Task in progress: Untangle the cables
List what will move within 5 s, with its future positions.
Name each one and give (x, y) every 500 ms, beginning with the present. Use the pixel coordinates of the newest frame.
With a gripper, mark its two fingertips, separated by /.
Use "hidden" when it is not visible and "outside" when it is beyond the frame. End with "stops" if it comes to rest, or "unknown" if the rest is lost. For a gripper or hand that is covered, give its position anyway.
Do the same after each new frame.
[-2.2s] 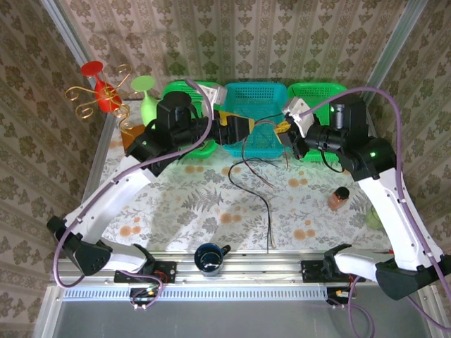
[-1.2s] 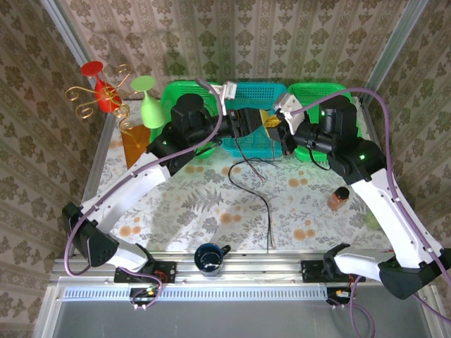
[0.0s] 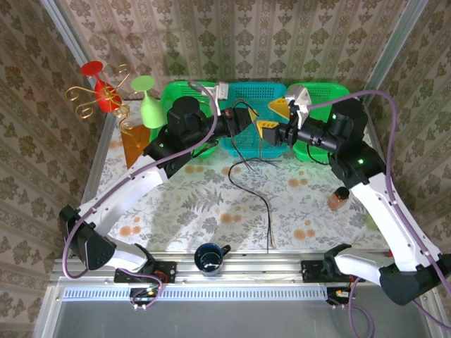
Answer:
red cable: (245, 134) (243, 135) (241, 136) (235, 134) (218, 121) (174, 135) (156, 147) (159, 158) (158, 165) (159, 165) (163, 161)
black cable: (238, 129) (239, 123) (239, 116) (245, 111) (271, 112) (303, 122) (319, 116) (323, 102) (321, 112) (319, 132) (323, 130)
robot's left gripper: (255, 113)/(255, 113) (254, 113)/(254, 113) (253, 114)/(253, 114) (247, 131)/(247, 131) (200, 139)/(200, 139) (157, 139)/(157, 139) (143, 142)/(143, 142) (162, 152)/(162, 152) (164, 155)/(164, 155) stops
robot's right gripper: (258, 122)/(270, 106) (247, 107)/(254, 97) (244, 99)/(248, 94) (277, 77)/(277, 76) (319, 80)/(320, 80) (353, 84)/(354, 84) (358, 73)/(359, 73) (362, 33)/(363, 33) (338, 64)/(339, 64) (319, 119)/(320, 119) (310, 134)/(326, 132)

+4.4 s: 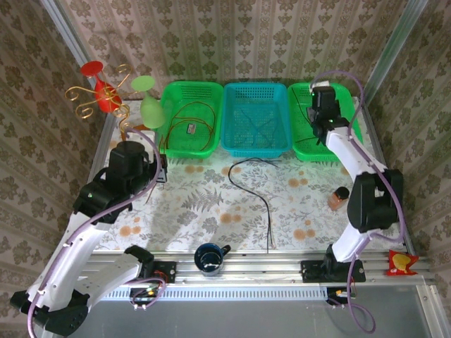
red cable: (158, 165) (163, 163) (161, 149) (178, 118) (180, 111) (184, 123) (189, 130) stops
robot's left gripper: (162, 156)/(162, 156) (164, 156)/(164, 156) (165, 140)/(165, 140) (182, 118)/(182, 118) (183, 79)/(183, 79) (203, 99)/(203, 99) (197, 118)/(199, 119) (191, 103)/(207, 106) (216, 138)/(233, 142) (233, 178)/(248, 182) (212, 191)/(228, 192)
robot's right gripper: (325, 106)/(325, 106) (313, 133)/(320, 132) (313, 110)/(340, 110) (316, 116)/(341, 122) (319, 118)/(345, 126) (316, 120)/(343, 128) (321, 127)/(349, 134) (296, 158)/(319, 163) (282, 215)/(293, 215) (275, 232)/(285, 231) (272, 236)/(280, 235)

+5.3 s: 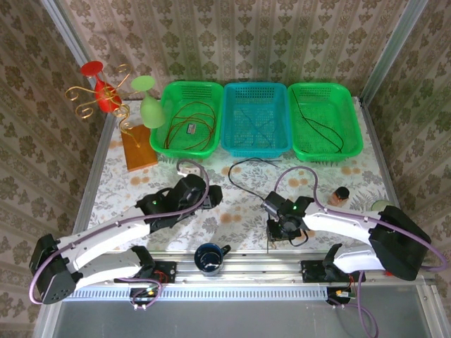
black cable: (251, 192) (251, 192) (251, 192) (251, 192) (251, 192) (251, 192) (251, 189) (258, 178) (263, 174) (260, 176) (258, 179)
black cable: (250, 191) (250, 191) (250, 191) (250, 191) (250, 191) (250, 191) (250, 188) (255, 177) (259, 174) (256, 175) (253, 178)
robot's left gripper: (203, 192)/(218, 190) (202, 194)/(217, 192) (206, 194)/(221, 193) (205, 194)/(221, 193) (205, 195)/(220, 194) (200, 196)/(215, 195) (211, 201)/(226, 200) (234, 198)/(247, 198) (252, 181)/(264, 194) (246, 168)/(253, 187) (265, 174)/(265, 174)
robot's right gripper: (272, 237)/(280, 236) (273, 235)/(282, 234) (273, 239)/(281, 238) (271, 240)/(280, 239) (273, 240)/(280, 239) (274, 240)/(277, 239) (273, 228)/(274, 228) (272, 194)/(273, 194) (270, 185)/(270, 185) (275, 187)/(275, 186) (270, 184)/(271, 184)

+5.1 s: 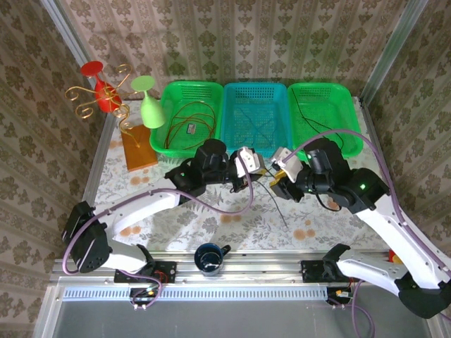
black cable: (257, 180) (257, 179) (258, 178) (258, 177) (258, 177) (259, 176) (277, 169) (291, 159) (307, 152) (304, 153) (318, 149)
black cable: (252, 179) (252, 178) (252, 178) (251, 177) (250, 177) (248, 177) (249, 173) (236, 162) (221, 160) (206, 169) (190, 187)
robot's left gripper: (265, 170)/(265, 170) (251, 150)/(251, 150) (248, 150)/(248, 150) (254, 159)/(254, 159) (250, 158)/(250, 158) (249, 158)/(249, 158) (240, 155)/(240, 155) (207, 143)/(207, 143) (172, 151)/(172, 151) (139, 165)/(139, 165) (132, 179)/(132, 179)
robot's right gripper: (270, 185)/(275, 178) (280, 182)/(303, 176) (274, 171)/(285, 187) (273, 173)/(273, 174) (280, 168)/(283, 179) (264, 160)/(267, 172) (280, 163)/(280, 163) (312, 150)/(312, 150) (327, 141)/(327, 141) (337, 139)/(338, 139) (354, 122)/(355, 122)

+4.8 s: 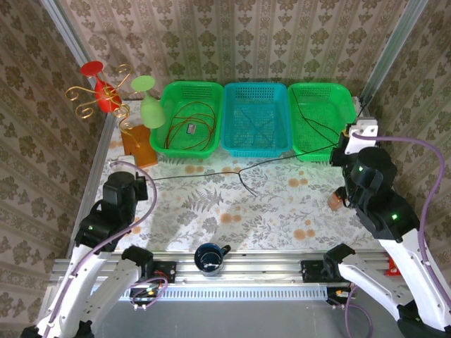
black cable: (300, 155) (345, 139) (366, 106) (354, 108) (342, 111) (335, 121) (336, 138) stops
black cable: (197, 176) (180, 204) (187, 199) (191, 197) (195, 196) (199, 195) (202, 194) (203, 194) (205, 192) (218, 179) (261, 140)
robot's left gripper: (131, 173)/(131, 173) (130, 188)/(130, 188) (139, 186)/(139, 186) (148, 184)/(148, 184) (152, 184)/(152, 184) (158, 185)/(158, 185) (162, 185)/(162, 185) (166, 186)/(166, 186) (168, 180)/(168, 180) (198, 153)/(198, 153) (256, 109)/(256, 109)
robot's right gripper: (348, 130)/(349, 130) (370, 107)/(371, 107) (379, 78)/(380, 78) (363, 38)/(364, 38) (366, 21)/(367, 21) (333, 98)/(334, 98) (321, 124)/(322, 124) (309, 131)/(316, 133) (313, 121)/(332, 127) (318, 127)/(339, 135) (328, 141)/(351, 152)

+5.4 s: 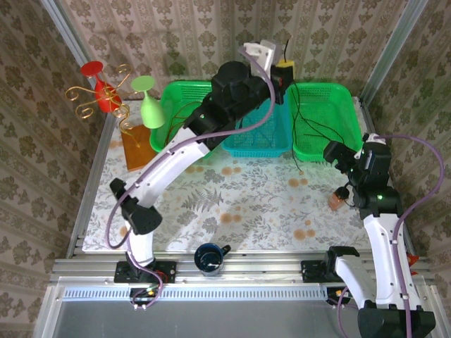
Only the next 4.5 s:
black cable: (295, 109) (303, 95) (309, 83) (308, 74) (310, 92) (309, 124) (308, 131) stops
robot's left gripper: (292, 65)/(292, 65) (302, 32)/(302, 32) (301, 26)/(301, 26) (301, 20)/(301, 20) (308, 38)/(308, 38) (306, 108)/(306, 108) (306, 125)/(306, 125) (306, 131)/(315, 132) (305, 121)/(318, 123) (241, 100)/(266, 106)
robot's right gripper: (333, 145)/(357, 158) (342, 148)/(366, 164) (343, 148)/(367, 164) (343, 148)/(366, 164) (343, 148)/(367, 164) (346, 147)/(370, 164) (346, 147)/(370, 164) (346, 147)/(370, 164) (345, 147)/(369, 164) (340, 148)/(364, 162)

